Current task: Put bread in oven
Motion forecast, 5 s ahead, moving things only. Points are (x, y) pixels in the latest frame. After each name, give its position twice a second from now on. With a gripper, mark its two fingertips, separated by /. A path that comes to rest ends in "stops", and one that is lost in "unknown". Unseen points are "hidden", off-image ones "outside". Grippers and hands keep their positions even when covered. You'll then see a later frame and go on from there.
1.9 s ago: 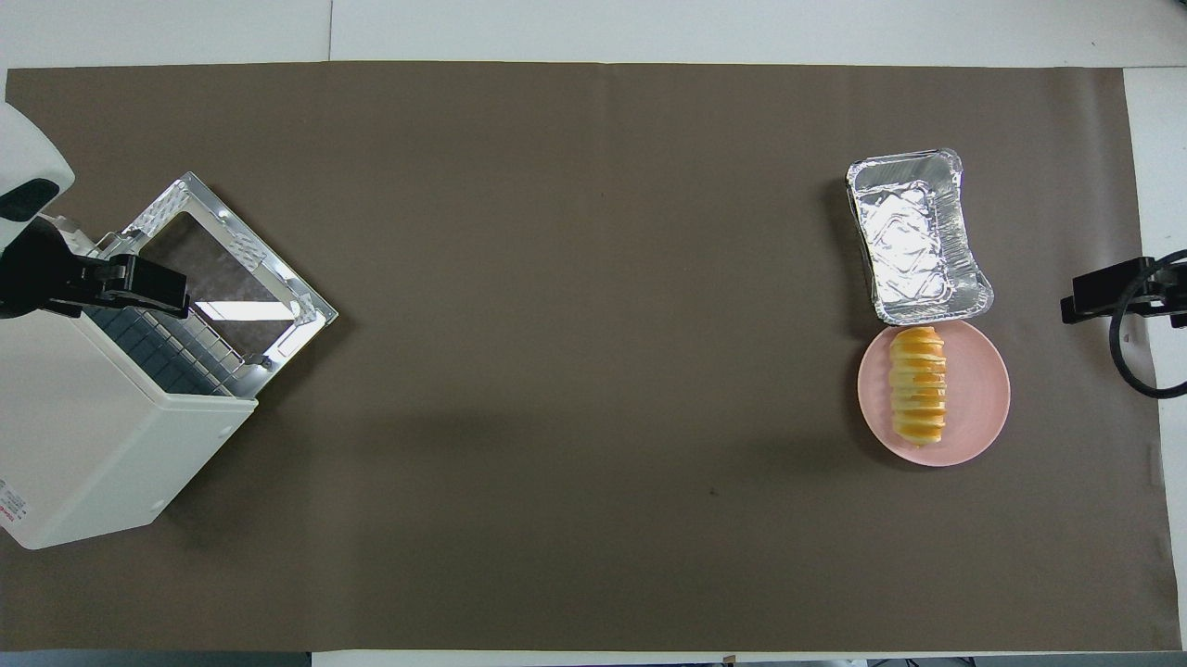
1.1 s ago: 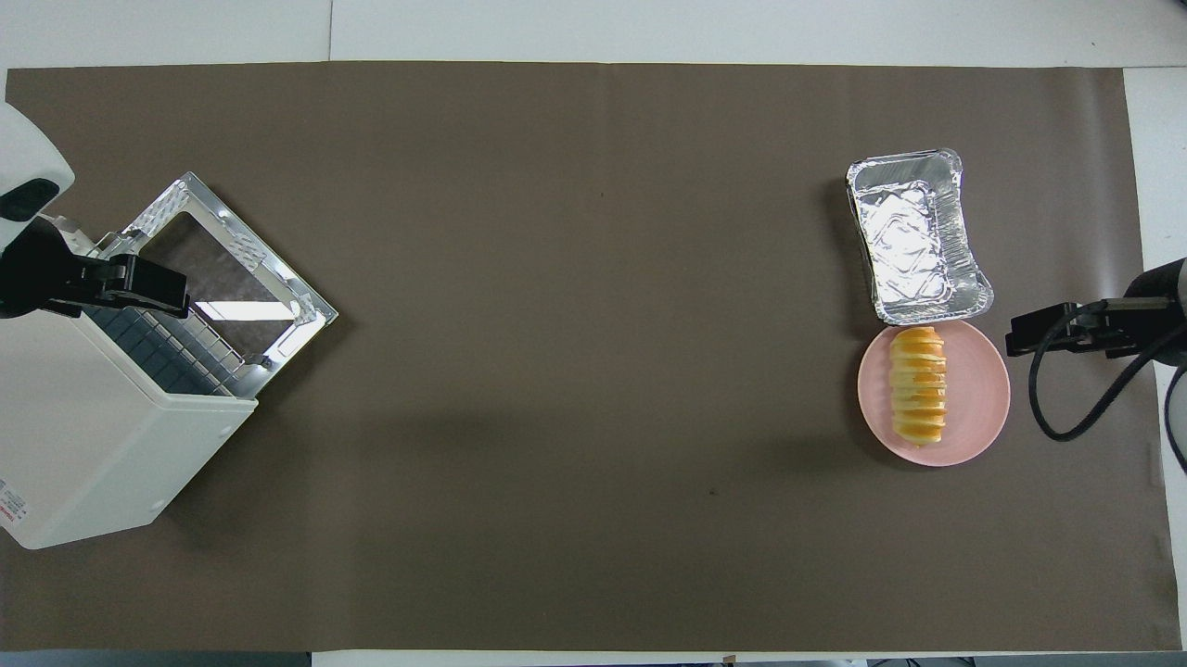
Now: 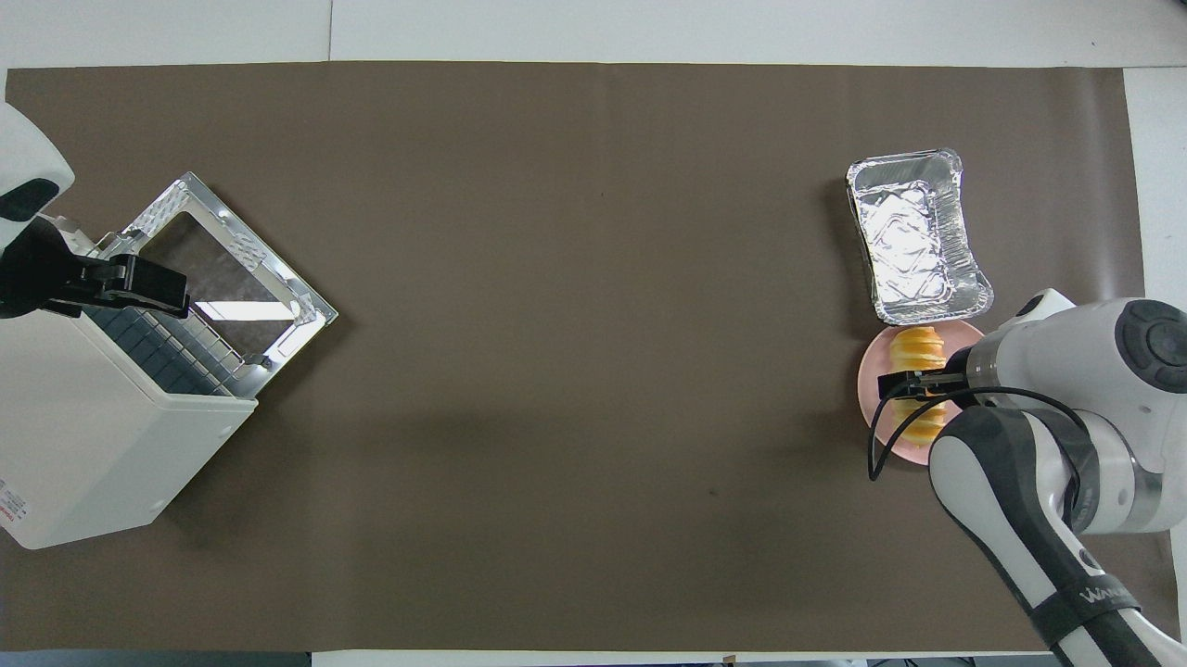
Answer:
ridged golden bread: (918, 385) (918, 385) (918, 385) (921, 389) (934, 381) (943, 340) (964, 275) (946, 235) (924, 228) (911, 231) (905, 235)
robot's right gripper: (958, 390)/(889, 391) (962, 392)/(895, 390) (952, 403)/(895, 401) (931, 404)/(910, 403) (944, 404)/(920, 401) (959, 355)/(931, 354) (985, 291)/(956, 293) (964, 252)/(935, 254) (944, 244)/(916, 247) (937, 251)/(896, 255) (963, 247)/(899, 252)

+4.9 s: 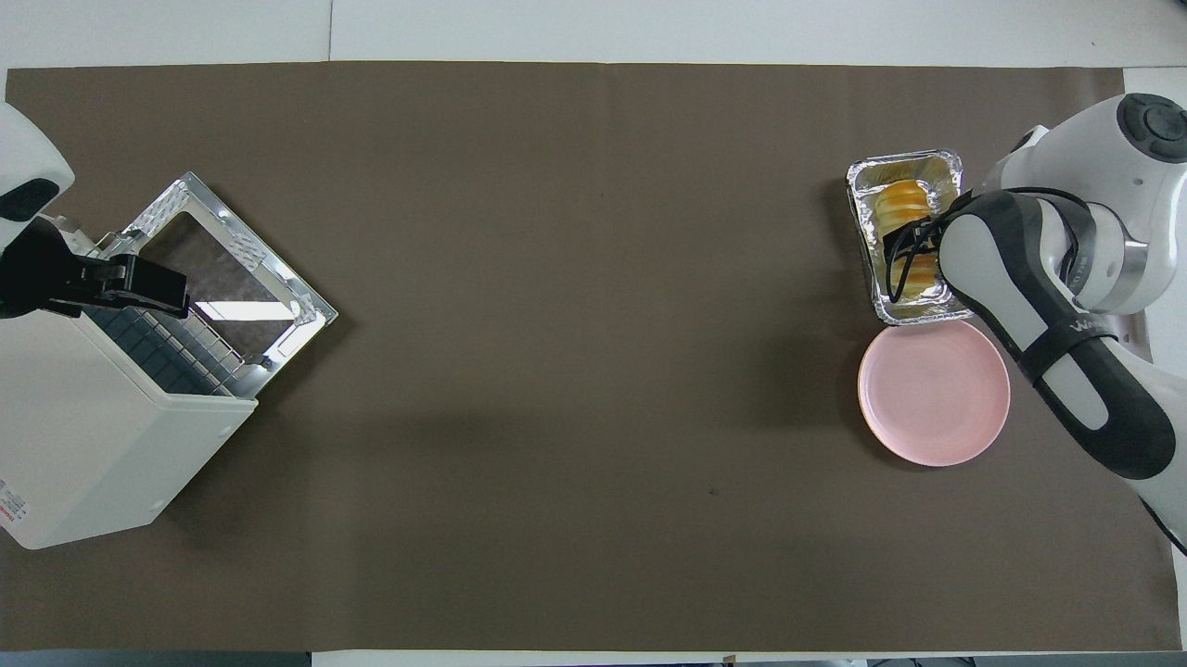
ridged golden bread: (905, 235) (905, 235) (905, 235) (905, 235) (905, 235) (905, 235) (905, 235) (915, 235) (924, 221) (918, 202) (804, 179)
aluminium foil tray: (916, 237) (916, 237) (916, 237) (916, 237) (916, 237) (916, 237) (916, 237) (926, 236) (934, 223) (926, 205) (810, 180)
robot's right gripper: (954, 251)/(892, 256) (1011, 241)/(938, 245) (1078, 259)/(994, 262) (1060, 235)/(986, 238) (1035, 245)/(972, 251) (1026, 244)/(965, 251) (1020, 249)/(960, 255) (999, 251)/(958, 254) (979, 251)/(978, 251) (971, 227)/(970, 227) (853, 205)/(852, 205)

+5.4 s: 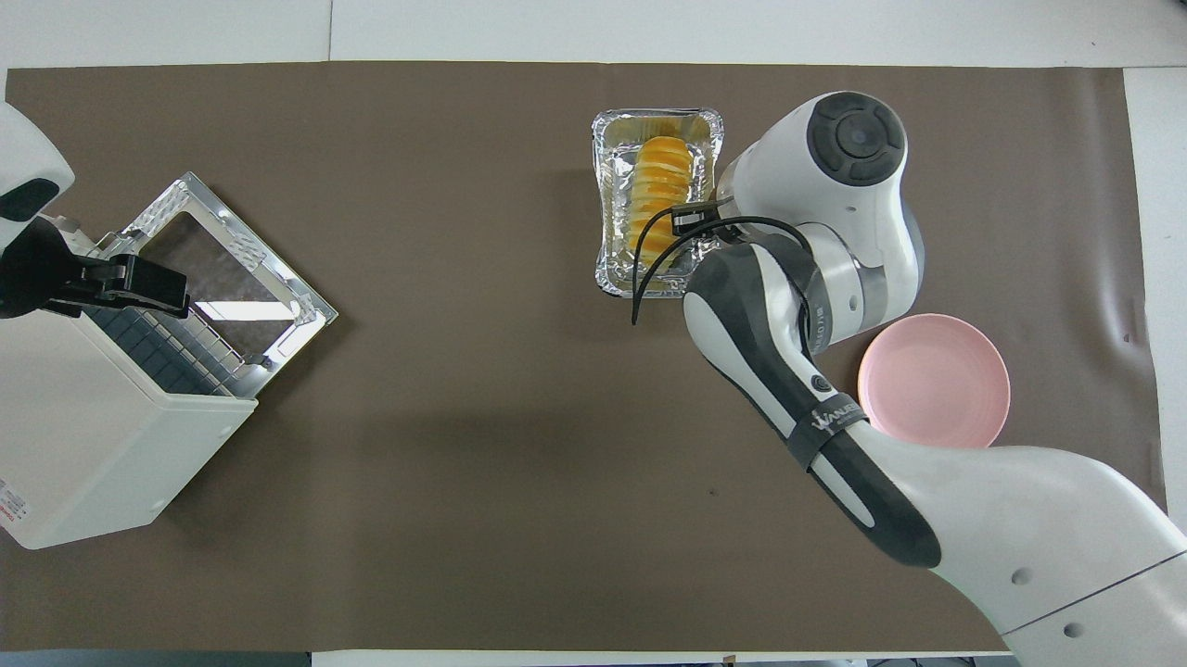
ridged golden bread: (658, 198) (565, 219) (535, 232) stops
aluminium foil tray: (658, 202) (559, 219) (529, 233) stops
robot's left gripper: (176, 304)/(74, 304) (176, 304)/(74, 304) (176, 304)/(74, 304) (177, 304)/(75, 304) (210, 295)/(112, 301) (459, 218)/(376, 223) (598, 233)/(526, 233) (621, 247)/(554, 247) (623, 256)/(561, 257) (614, 263)/(563, 264) (602, 267)/(572, 268)
robot's right gripper: (709, 234)/(707, 234) (611, 251)/(610, 251) (585, 264)/(576, 263) (648, 249)/(584, 248) (806, 201)/(730, 202) (1003, 236)/(908, 240) (1133, 287)/(1026, 288) (1130, 307)/(1026, 307) (1133, 299)/(1033, 293) stops

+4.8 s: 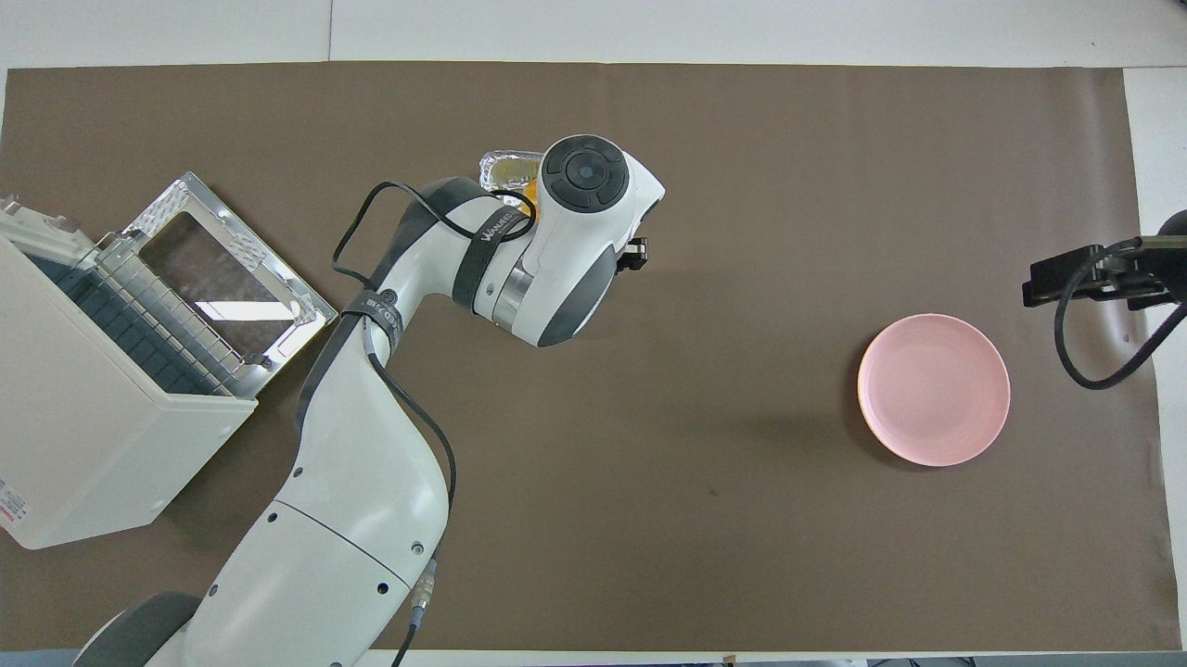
ridged golden bread: (538, 235) (540, 235) (487, 228) (400, 238) (323, 246) (260, 239) (216, 233) (202, 255) (177, 263) (160, 270) (157, 279)
aluminium foil tray: (532, 237) (535, 237) (483, 233) (398, 241) (323, 245) (260, 236) (216, 231) (198, 250) (174, 260) (155, 267) (152, 275)
robot's left gripper: (612, 266)/(562, 267) (588, 268)/(587, 268) (543, 242)/(542, 243) (461, 232)/(460, 234) (381, 229)/(380, 230) (323, 217)/(322, 218) (280, 213)/(278, 214) (266, 229)/(264, 230) (244, 238)/(242, 239) (217, 241)/(216, 242) (218, 252)/(217, 253)

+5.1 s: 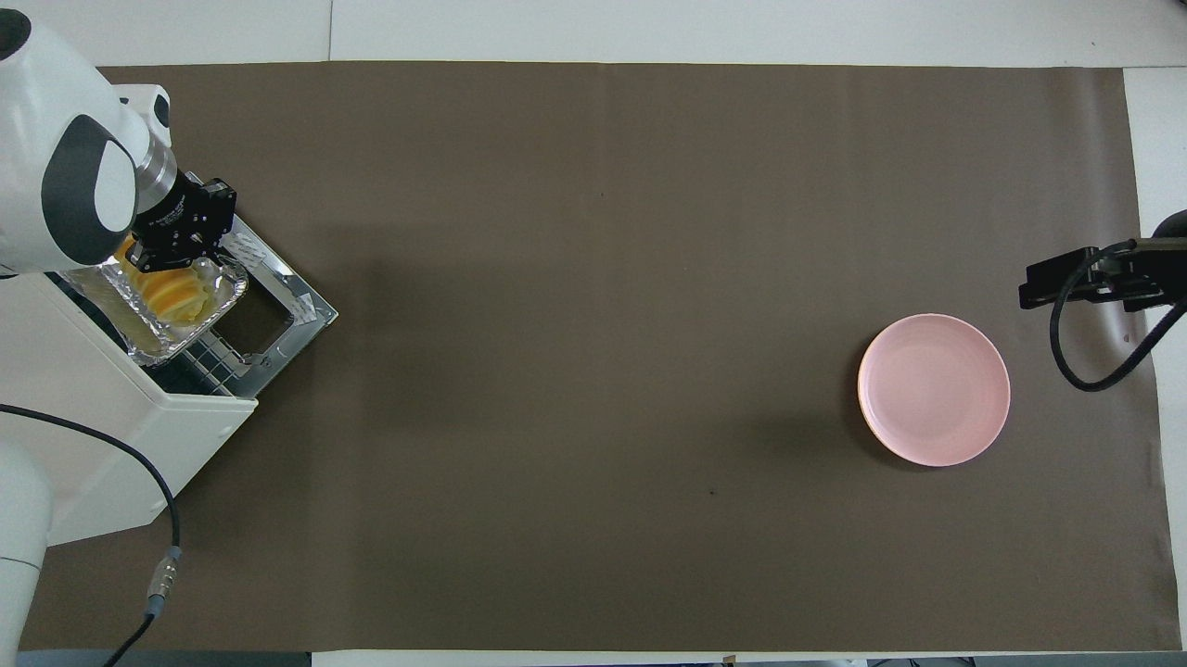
ridged golden bread: (158, 282) (139, 291) (137, 299) (154, 307) (144, 313) (130, 317) stops
aluminium foil tray: (152, 278) (133, 286) (133, 292) (150, 301) (141, 306) (128, 308) (121, 311) stops
robot's left gripper: (217, 256)/(216, 257) (196, 264)/(195, 266) (191, 273)/(190, 275) (209, 272)/(208, 273) (197, 281)/(196, 282) (182, 284)/(181, 285) (175, 292)/(174, 293) (177, 298)/(176, 300) (177, 298)/(176, 300) (182, 290)/(168, 302) (186, 277)/(149, 308)

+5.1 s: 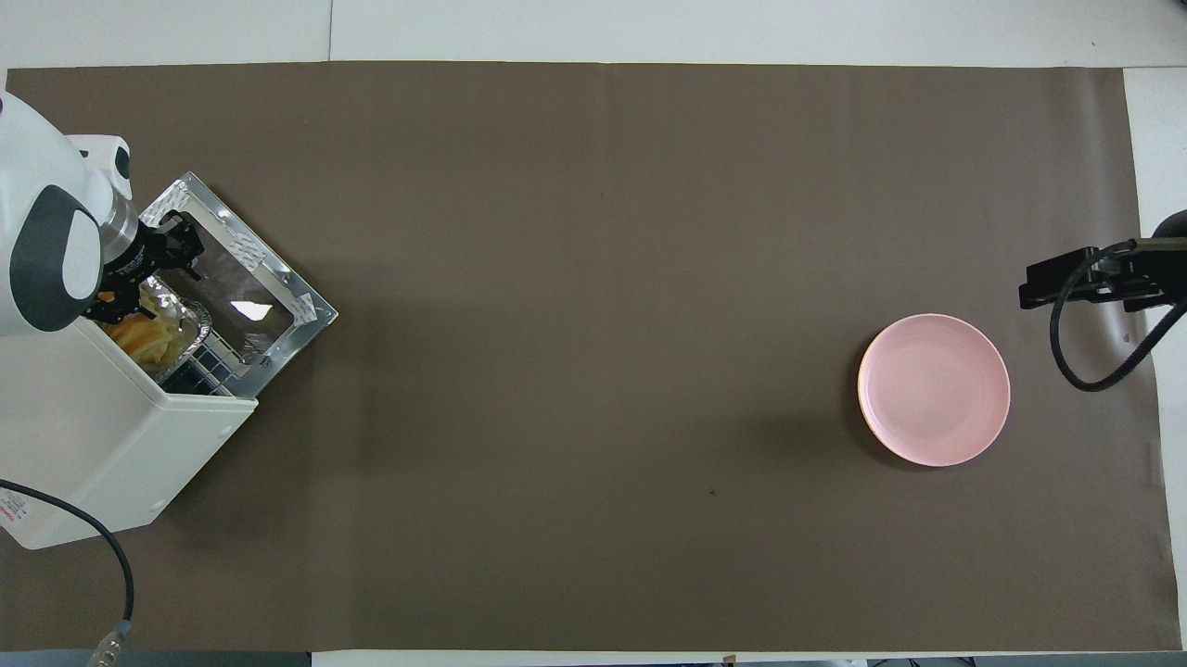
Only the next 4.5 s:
robot's left gripper: (188, 273)/(146, 309) (194, 254)/(133, 305) (179, 228)/(116, 281) (198, 209)/(130, 262) (191, 234)/(108, 286) (161, 282)/(63, 327) (103, 347)/outside (147, 338)/(47, 338) (147, 336)/(48, 335) (150, 330)/(50, 327)

